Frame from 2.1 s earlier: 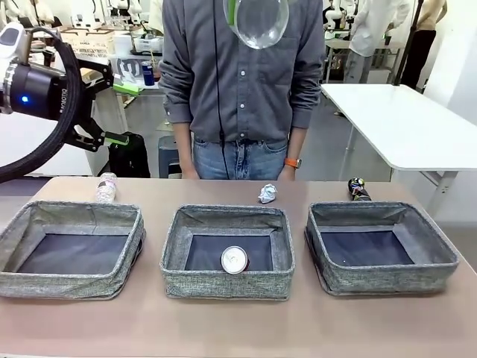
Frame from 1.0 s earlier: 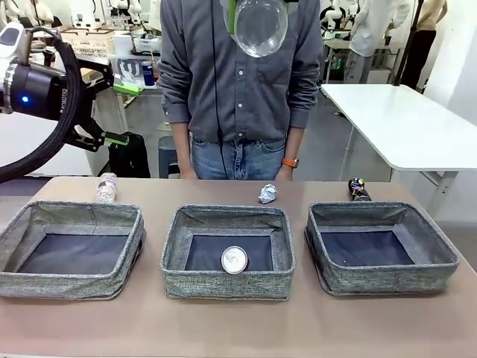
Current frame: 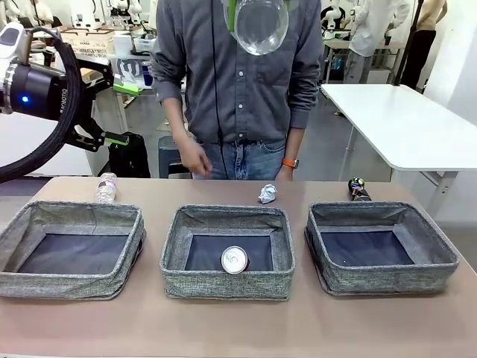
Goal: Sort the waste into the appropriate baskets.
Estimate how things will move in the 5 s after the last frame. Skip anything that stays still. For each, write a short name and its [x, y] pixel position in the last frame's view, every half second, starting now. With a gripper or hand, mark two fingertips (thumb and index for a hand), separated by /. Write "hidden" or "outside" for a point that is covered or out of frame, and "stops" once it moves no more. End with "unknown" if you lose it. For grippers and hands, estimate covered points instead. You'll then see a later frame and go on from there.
clear plastic cup: [256, 19] [256, 19] [256, 19] [209, 68] [113, 143] [68, 178] [69, 197] [72, 215] [69, 221] [65, 243] [55, 256]
hand on the left: [210, 168]/[208, 177] [136, 157]/[112, 171] [135, 166]/[107, 181] [135, 166]/[107, 181] [134, 166]/[106, 181] [134, 166]/[105, 182] [135, 166]/[107, 182] [135, 166]/[107, 182] [135, 166]/[107, 182] [135, 166]/[107, 182] [146, 168]/[122, 184]
robot's left gripper: [137, 94]/[128, 139] [137, 94]/[128, 138] [137, 94]/[128, 138] [101, 118]/[82, 152] outside outside outside stops
robot's right gripper: [277, 33]/[236, 29] [277, 33]/[236, 29] [277, 33]/[236, 29] [234, 74]/[196, 71] [123, 147]/[90, 145] [81, 189]/[49, 188] [85, 196]/[56, 197] [80, 213]/[53, 217] [82, 209]/[52, 213] [92, 207]/[48, 214] [100, 202]/[56, 208]

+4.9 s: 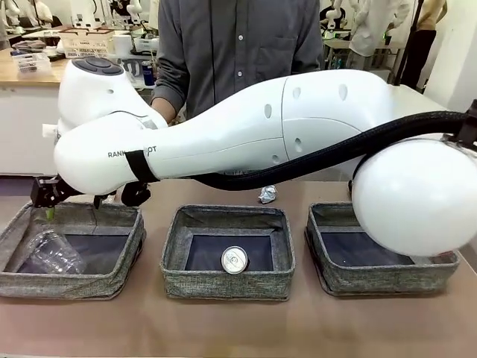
hand on the left: [135, 166]/[107, 182] [190, 180]/[183, 193] [184, 189]/[179, 201] [181, 189]/[176, 201] [189, 189]/[184, 201] [196, 189]/[191, 201] stops
hand on the right: outside [270, 190]/[275, 203] [256, 187]/[261, 200] [258, 187]/[262, 200] [265, 188]/[270, 201] [270, 189]/[275, 202] [271, 189]/[276, 202] [272, 189]/[277, 202] [296, 174]/[312, 186] [320, 159]/[347, 169] [316, 158]/[347, 174]
robot's left gripper: outside outside [52, 125]/[52, 169] [52, 127]/[51, 171] [71, 130]/[79, 177] [59, 128]/[74, 179] [65, 130]/[78, 179] stops
robot's right gripper: [96, 205]/[53, 211] [141, 178]/[96, 173] [236, 182]/[194, 161] [236, 182]/[194, 161] [287, 165]/[263, 123] [373, 195]/[373, 145] stops

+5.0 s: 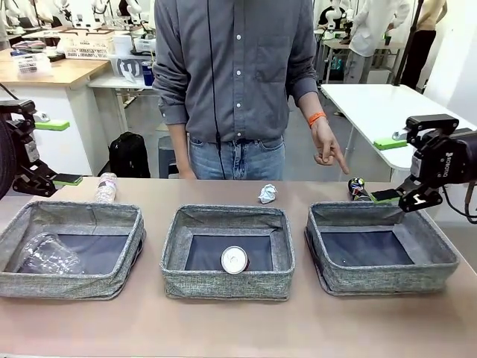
robot's right gripper: [374, 197]/[376, 146] [353, 201]/[337, 166] [396, 179]/[362, 168] [425, 172]/[386, 162] [396, 167]/[362, 163] [379, 179]/[349, 174] [380, 188]/[350, 183] [379, 200]/[350, 194] [372, 200]/[348, 194] [364, 201]/[352, 198] [362, 201]/[357, 200]

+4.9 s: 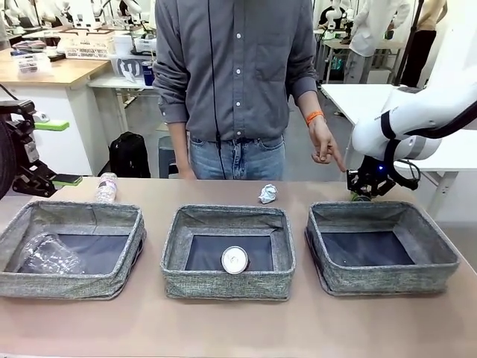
black Pepsi can: [361, 192] [363, 187] [385, 158] [382, 171] [362, 158] [309, 95] [288, 26] [255, 29] [237, 45] stops
hand on the left: [197, 189]/[192, 201] [196, 189]/[190, 201] [188, 188]/[183, 200] [182, 189]/[177, 201] [179, 189]/[174, 201] [190, 190]/[185, 202] [198, 190]/[192, 202] stops
hand on the right: [314, 157]/[344, 172] [311, 157]/[341, 170] [287, 168]/[295, 180] [260, 182]/[265, 195] [260, 186]/[264, 199] [268, 189]/[272, 202] [275, 191]/[280, 204] [274, 192]/[279, 205] [272, 192]/[277, 204] [272, 192]/[277, 204] [259, 179]/[267, 194]
robot's right gripper: [360, 201]/[358, 200] [367, 199]/[354, 196] [398, 161]/[382, 158] [383, 186]/[365, 182] [380, 174]/[362, 170] [309, 103]/[284, 102] [292, 32]/[262, 25] [260, 47]/[231, 39] [239, 63]/[211, 56] [240, 59]/[211, 52] [240, 59]/[211, 52]

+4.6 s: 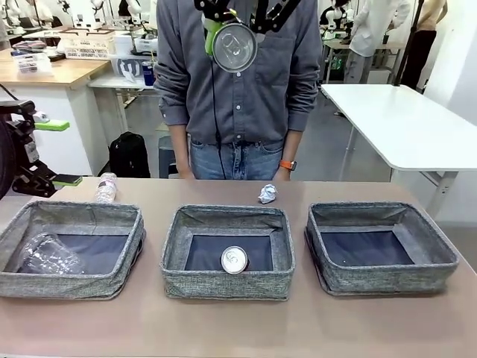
black Pepsi can: [234, 44] [234, 44] [233, 44] [233, 44] [233, 44] [232, 80] [228, 169] [231, 213] [224, 223] [204, 237] [188, 233]
hand on the right: [272, 192]/[277, 204] [256, 175]/[265, 192] [241, 159]/[254, 180] [230, 151]/[246, 176] [228, 156]/[243, 184] [227, 158]/[242, 187] [227, 158]/[242, 187] outside outside outside outside
robot's right gripper: [240, 59]/[211, 52] [240, 59]/[211, 52] [240, 59]/[211, 52] [240, 59]/[211, 52] [240, 59]/[211, 52] [239, 87]/[213, 83] [229, 183]/[209, 183] [234, 221]/[215, 220] [243, 212]/[210, 210] [243, 209]/[206, 204] [245, 210]/[204, 203]

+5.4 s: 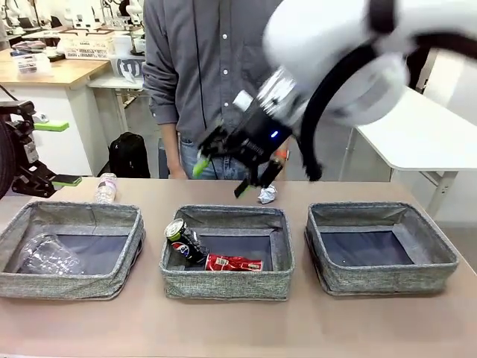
hand on the left: [189, 189]/[183, 201] [178, 189]/[173, 201] [184, 189]/[179, 201] [190, 189]/[184, 201] [195, 189]/[190, 201] [154, 150]/[134, 159] [144, 158]/[116, 170] [145, 159]/[118, 170] stops
robot's left gripper: [64, 130]/[77, 180] [64, 130]/[76, 180] [64, 130]/[76, 180] [64, 130]/[76, 180] [64, 130]/[76, 180] [64, 130]/[76, 180] [64, 130]/[76, 180] [98, 159]/[87, 189] [105, 149]/[75, 155] [102, 157]/[70, 162] [114, 165]/[85, 166]
robot's right gripper: [236, 195]/[197, 172] [328, 141]/[337, 76] [363, 133]/[393, 71] stops

